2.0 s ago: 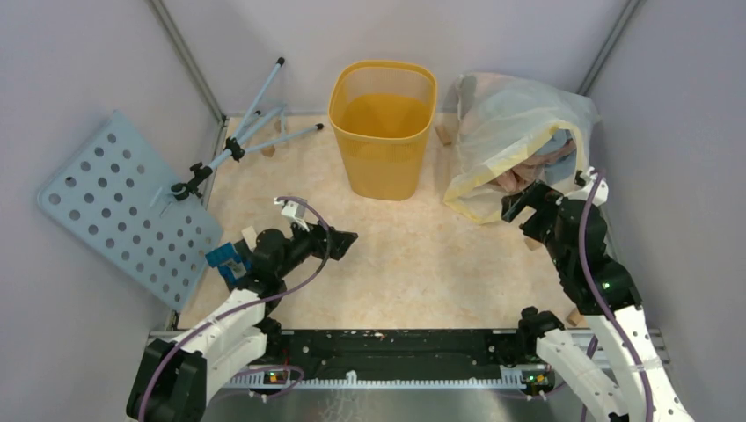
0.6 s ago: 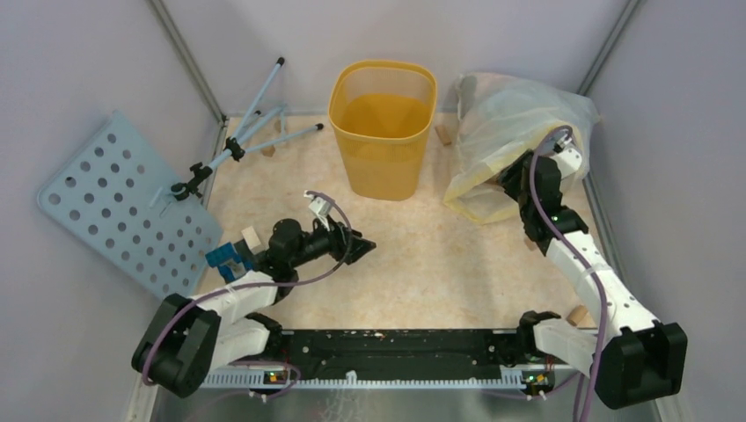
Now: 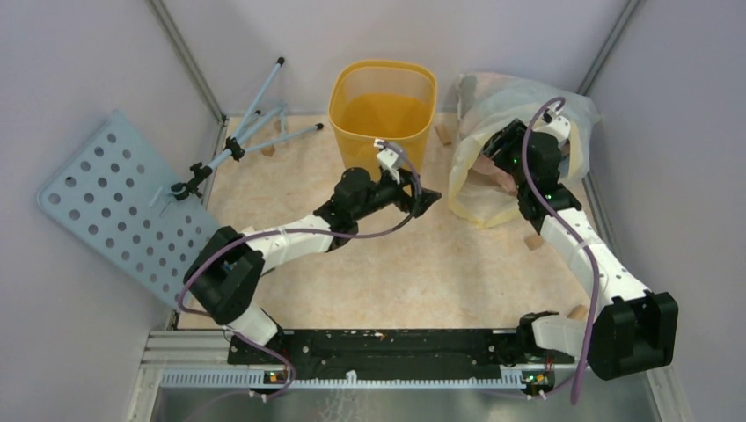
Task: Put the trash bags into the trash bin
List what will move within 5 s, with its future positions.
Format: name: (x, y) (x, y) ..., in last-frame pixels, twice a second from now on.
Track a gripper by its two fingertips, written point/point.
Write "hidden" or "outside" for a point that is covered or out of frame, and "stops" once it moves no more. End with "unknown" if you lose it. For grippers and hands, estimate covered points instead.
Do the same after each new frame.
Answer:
blue trash bag: hidden hidden hidden hidden hidden (525, 149) (525, 152) (516, 165) (477, 213) (449, 240) (439, 245)
pink trash bag: (502, 174) (504, 175) (505, 175) (508, 175) (512, 176) stops
robot's left gripper: (420, 178)/(440, 194) (452, 144)/(475, 167) (467, 137)/(489, 158) (480, 133)/(480, 133) (483, 123)/(483, 123) (483, 126)/(483, 126) (479, 128)/(479, 128) (477, 135)/(477, 135) (470, 139)/(470, 139) stops
robot's right gripper: (488, 137)/(504, 147) (499, 145)/(514, 155) (518, 142)/(533, 155) (536, 144)/(550, 161) (550, 132)/(557, 141) (540, 143)/(541, 143) (550, 139)/(551, 139) (532, 124)/(533, 124) (504, 172)/(504, 172) (480, 209)/(501, 223) (448, 227)/(477, 236)

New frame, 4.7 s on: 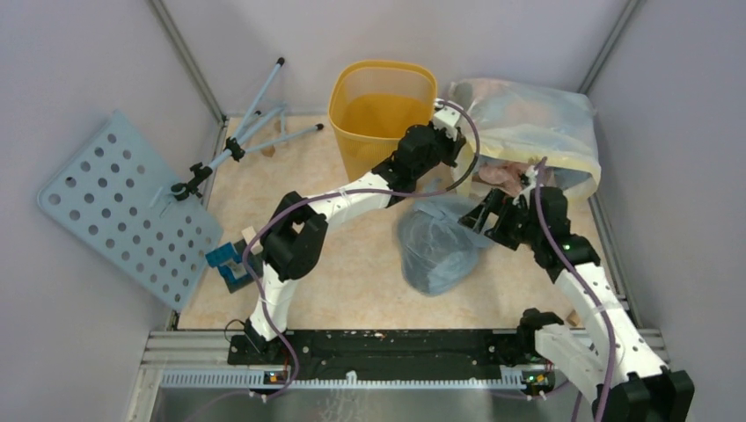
blue trash bag: (441, 244) (438, 246) (447, 234) (483, 193) (559, 134) (602, 160) (615, 211) stops
robot's right gripper: (460, 219)/(485, 231) (447, 236)/(477, 244) (464, 245)/(465, 245) (504, 180)/(505, 181) (581, 125)/(582, 125) (549, 115)/(585, 131) (489, 193)/(506, 195) (488, 181)/(512, 189) (501, 170)/(505, 173) (532, 160)/(533, 160) (499, 178)/(516, 187)

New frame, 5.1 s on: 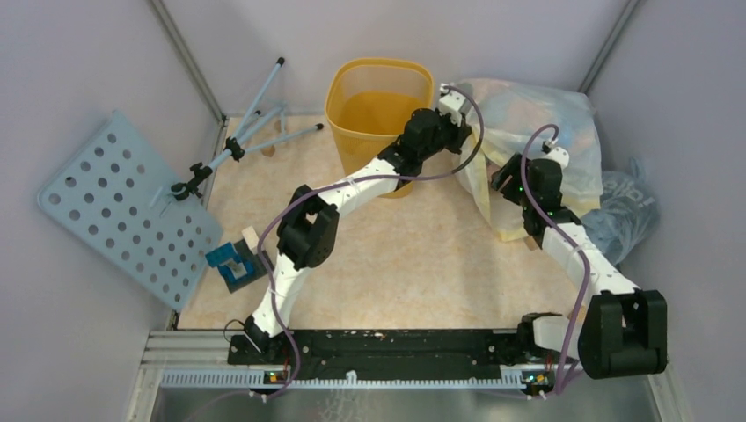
pink trash bag: (511, 178) (512, 176) (513, 174) (527, 164) (547, 149) (528, 164) (487, 197) (435, 225) (413, 238) (421, 235) (422, 233)
robot's left gripper: (472, 128)/(472, 128) (465, 134)/(465, 134) (464, 128)/(464, 128) (466, 133)/(466, 133) (479, 132)/(479, 132) (483, 147)/(499, 159) (418, 125)/(450, 145) (350, 190)/(382, 205) (330, 217)/(363, 228) (355, 241)/(380, 252) (372, 244)/(391, 252)
robot's right gripper: (495, 175)/(514, 185) (497, 173)/(500, 176) (519, 167)/(519, 167) (534, 158)/(534, 159) (574, 131)/(574, 132) (546, 153)/(547, 153) (504, 191)/(505, 191) (443, 216)/(444, 216) (425, 224)/(440, 223) (445, 239)/(472, 237) (436, 250)/(457, 248)

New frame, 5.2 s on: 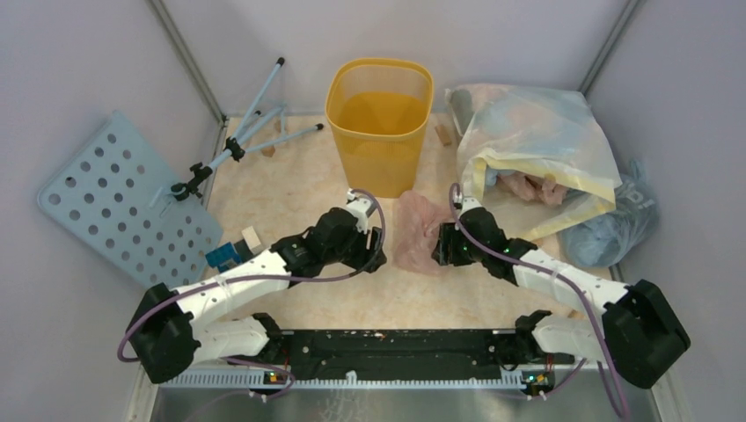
pink trash bag: (421, 233) (412, 232) (405, 231) (405, 230) (404, 236) (406, 250) (410, 255) (414, 252) (415, 251) (415, 247) (404, 242)
robot's left gripper: (367, 252)/(385, 259) (357, 252)/(380, 258) (363, 250)/(391, 256) (370, 249)/(387, 251) (350, 236)/(350, 236) (378, 235)/(396, 243) (405, 230)/(422, 245) (404, 235)/(419, 254) (404, 235)/(413, 243) (392, 219)/(393, 219) (352, 219)/(352, 219)
robot's right gripper: (432, 254)/(447, 253) (395, 263)/(415, 252) (429, 236)/(456, 234) (426, 231)/(432, 230) (435, 236)/(436, 235) (430, 264)/(430, 264) (436, 280)/(437, 280) (437, 272)/(437, 272) (439, 274)/(439, 274) (444, 273)/(444, 273) (452, 265)/(454, 264)

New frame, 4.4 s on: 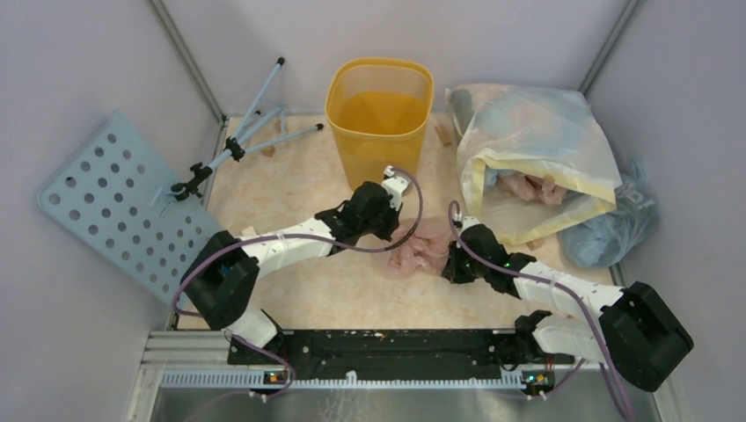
pink trash bag: (416, 247) (406, 243) (397, 240) (397, 241) (380, 229) (367, 221) (376, 224) (383, 220) (394, 221) (397, 227) (399, 221)
robot's left gripper: (397, 224)/(397, 224) (356, 219)/(356, 219) (368, 229)/(368, 229) (368, 229)/(368, 229) (333, 206)/(333, 206) (347, 210)/(347, 210) (360, 219)/(360, 219) (336, 213)/(336, 213) (322, 220)/(322, 220) (358, 228)/(358, 228) (357, 220)/(357, 220)
robot's right gripper: (443, 273)/(443, 273) (451, 267)/(452, 267) (427, 253)/(451, 244) (423, 229)/(446, 224) (460, 215)/(472, 215) (412, 232)/(440, 225) (375, 239)/(404, 229) (441, 224)/(442, 225) (474, 230)/(474, 230) (442, 233)/(442, 232) (437, 219)/(437, 219)

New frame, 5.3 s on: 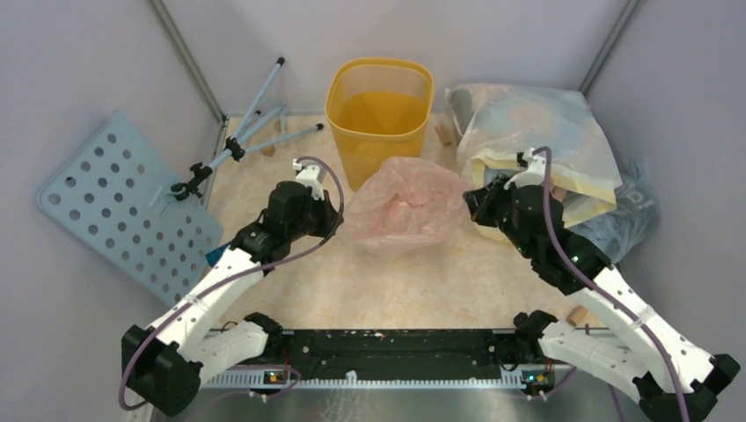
pink trash bag: (406, 205) (404, 205) (414, 206) (428, 214) (435, 210) (435, 204) (425, 210) (416, 217) (410, 221) (411, 226) (410, 246)
robot's left gripper: (342, 219)/(342, 219) (355, 232)/(355, 232) (345, 223)/(367, 229) (379, 227)/(402, 247) (406, 212)/(424, 232) (414, 215)/(414, 215) (404, 224)/(404, 224) (387, 217)/(387, 217) (352, 206)/(365, 210) (359, 206)/(360, 207) (354, 204)/(380, 218)
robot's right gripper: (466, 192)/(467, 192) (443, 183)/(443, 183) (456, 174)/(456, 174) (451, 186)/(451, 186) (448, 184)/(449, 184) (465, 192)/(489, 198) (452, 232)/(477, 231) (451, 230)/(451, 230) (445, 207)/(445, 207) (440, 216)/(440, 216) (434, 242)/(434, 241)

